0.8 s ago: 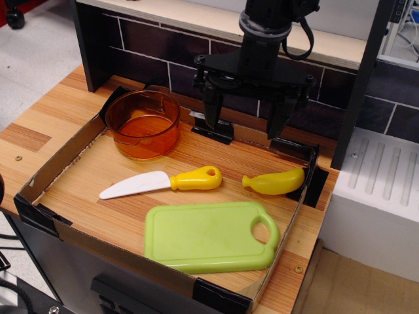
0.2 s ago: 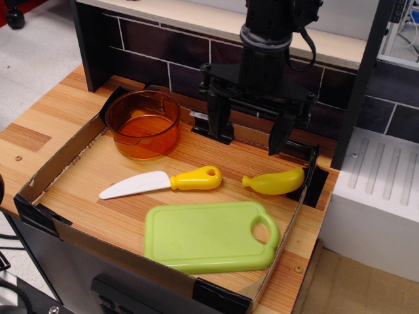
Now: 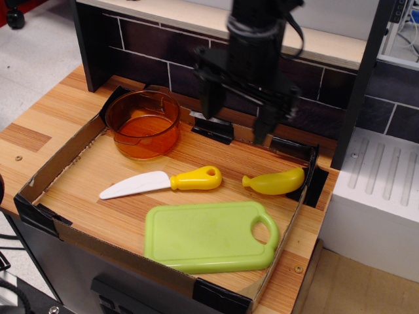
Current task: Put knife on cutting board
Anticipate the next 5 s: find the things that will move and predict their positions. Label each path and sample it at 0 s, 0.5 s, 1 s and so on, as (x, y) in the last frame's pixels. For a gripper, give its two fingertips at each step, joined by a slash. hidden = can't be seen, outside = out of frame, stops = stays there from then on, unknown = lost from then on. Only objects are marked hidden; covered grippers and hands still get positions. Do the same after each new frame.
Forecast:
toy knife with yellow handle: (165, 182) (165, 182) (165, 182) (165, 182) (165, 181) (165, 178) (162, 176) (183, 199) (203, 222) (206, 229) (208, 229)
black robot gripper: (208, 118)/(259, 143) (211, 130)/(237, 163) (206, 140)/(223, 175) (200, 151)/(214, 187) (200, 163)/(210, 191) (203, 172)/(209, 189) (204, 169)/(210, 183) (227, 194)/(233, 210) (249, 220)/(257, 236) (244, 209)/(257, 232) (235, 181)/(256, 214)

